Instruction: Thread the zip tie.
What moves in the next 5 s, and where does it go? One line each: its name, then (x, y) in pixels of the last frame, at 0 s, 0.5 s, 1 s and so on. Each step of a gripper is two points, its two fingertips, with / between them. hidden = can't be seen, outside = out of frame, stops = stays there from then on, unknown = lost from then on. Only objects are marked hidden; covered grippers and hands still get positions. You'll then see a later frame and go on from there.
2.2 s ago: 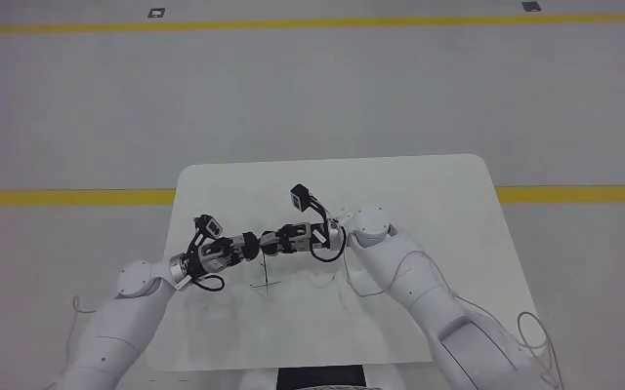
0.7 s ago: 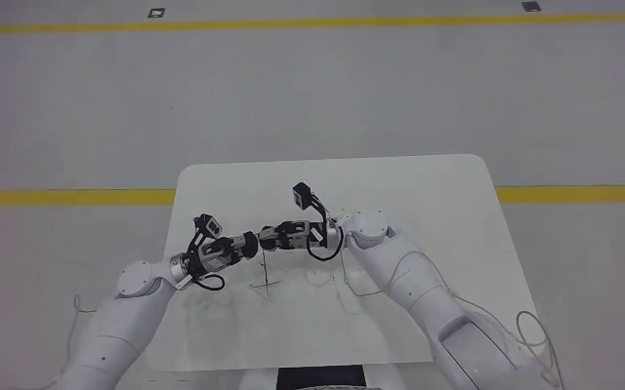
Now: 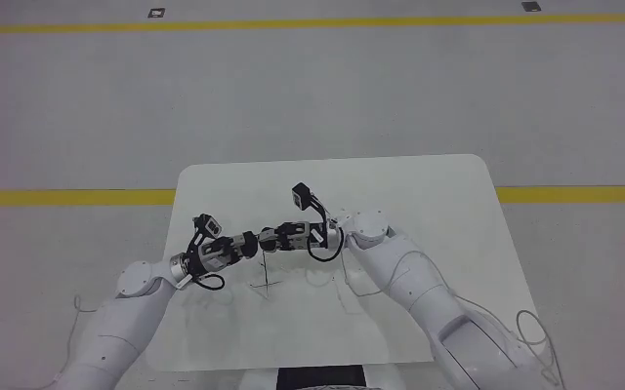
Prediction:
black zip tie: (247, 243) (246, 241) (241, 238) (234, 235) (209, 225) (200, 220) (203, 226) stops
robot's left gripper: (257, 239)/(255, 237) (256, 237)/(255, 236) (250, 235)/(250, 234) (248, 234)/(248, 234) (213, 223)/(213, 222) (207, 213)/(206, 213) (213, 224)/(213, 224) stops
robot's right gripper: (257, 238)/(257, 238) (256, 239)/(256, 240) (261, 223)/(265, 238) (269, 212)/(276, 241) (269, 212)/(276, 241) (269, 212)/(276, 241) (268, 213)/(276, 241) (246, 253)/(288, 259) (239, 260)/(281, 262) (235, 265)/(278, 266) (234, 270)/(279, 266)

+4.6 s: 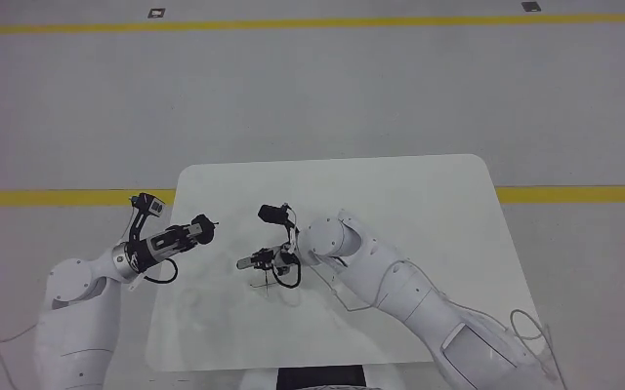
black zip tie: (265, 269) (266, 267) (268, 265) (265, 264) (266, 265) (265, 261) (263, 256) (264, 247) (261, 214) (254, 210) (248, 207)
black zip tie: (204, 227) (204, 227) (204, 227) (204, 227) (204, 227) (204, 227) (204, 227) (204, 227) (217, 230) stops
robot's left gripper: (213, 224)/(213, 224) (213, 224)/(213, 224) (213, 224)/(213, 224) (213, 224)/(213, 224) (213, 224)/(213, 224) (213, 224)/(213, 224) (213, 224)/(213, 224) (213, 224)/(213, 224) (224, 226)/(224, 226) (227, 223)/(227, 223) (231, 228)/(230, 228)
robot's right gripper: (235, 266)/(278, 266) (235, 270)/(278, 266) (250, 268)/(271, 265) (255, 267)/(268, 265) (257, 266)/(271, 264) (263, 266)/(270, 265) (259, 258)/(259, 258) (259, 248)/(259, 248) (254, 213)/(255, 213) (250, 209)/(251, 209) (243, 205)/(243, 205)

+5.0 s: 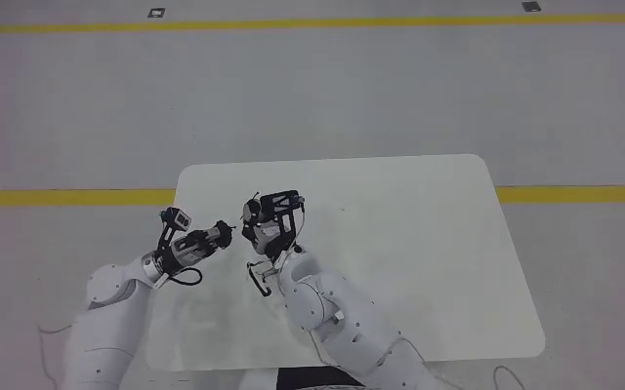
black zip tie: (248, 207) (245, 210) (243, 213) (242, 214) (241, 215) (240, 216) (241, 216) (240, 218) (237, 219) (232, 215) (226, 209)
black zip tie: (222, 231) (222, 231) (222, 231) (222, 231) (222, 231) (222, 231) (222, 231) (222, 231) (222, 231) (217, 227) (212, 222)
robot's left gripper: (231, 228)/(230, 228) (231, 228)/(231, 228) (231, 228)/(230, 228) (231, 228)/(230, 228) (231, 228)/(230, 228) (231, 228)/(230, 228) (231, 228)/(230, 228) (231, 228)/(230, 228) (231, 228)/(230, 228) (229, 224)/(229, 224) (215, 217)/(215, 217)
robot's right gripper: (243, 205)/(243, 205) (241, 209)/(241, 209) (239, 211)/(239, 211) (237, 212)/(238, 212) (238, 213)/(238, 213) (234, 217)/(235, 217) (236, 217)/(236, 217) (236, 218)/(237, 218) (231, 221)/(232, 221) (226, 222)/(257, 214) (224, 237)/(262, 226)

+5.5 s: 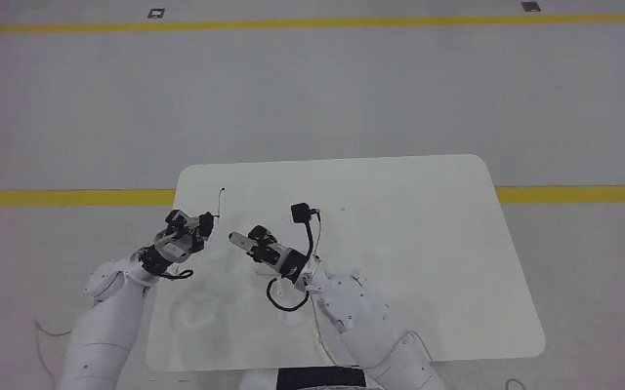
black zip tie: (220, 204) (220, 202) (217, 202) (216, 202) (217, 205) (210, 209) (214, 202) (213, 202) (220, 211) (230, 220) (234, 221)
robot's right gripper: (230, 236)/(250, 235) (233, 226)/(237, 241) (244, 214)/(223, 248) (221, 219)/(213, 235) (217, 218)/(215, 223) (219, 216)/(218, 217) (224, 210)/(217, 222) (221, 212)/(219, 215) (222, 213)/(222, 213) (232, 217)/(232, 218) (238, 218)/(238, 218)

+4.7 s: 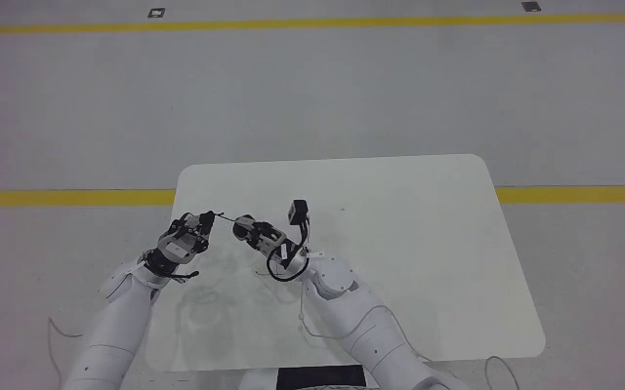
robot's right gripper: (236, 218)/(236, 218) (240, 218)/(240, 219) (243, 218)/(243, 218) (243, 215)/(233, 241) (247, 206)/(222, 244) (233, 210)/(220, 229) (234, 209)/(218, 232) (239, 220)/(220, 248) (232, 212)/(219, 234) (237, 207)/(224, 227) (231, 213)/(230, 214)

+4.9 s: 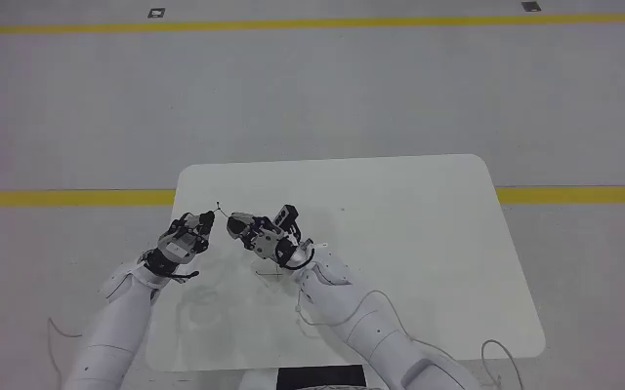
robot's right gripper: (233, 210)/(228, 218) (236, 211)/(236, 212) (242, 209)/(247, 223) (227, 223)/(261, 208) (215, 248)/(256, 210) (214, 239)/(239, 212) (222, 224)/(223, 224) (228, 225)/(228, 225) (229, 228)/(229, 227) (218, 237)/(236, 218) (212, 242)/(243, 210)

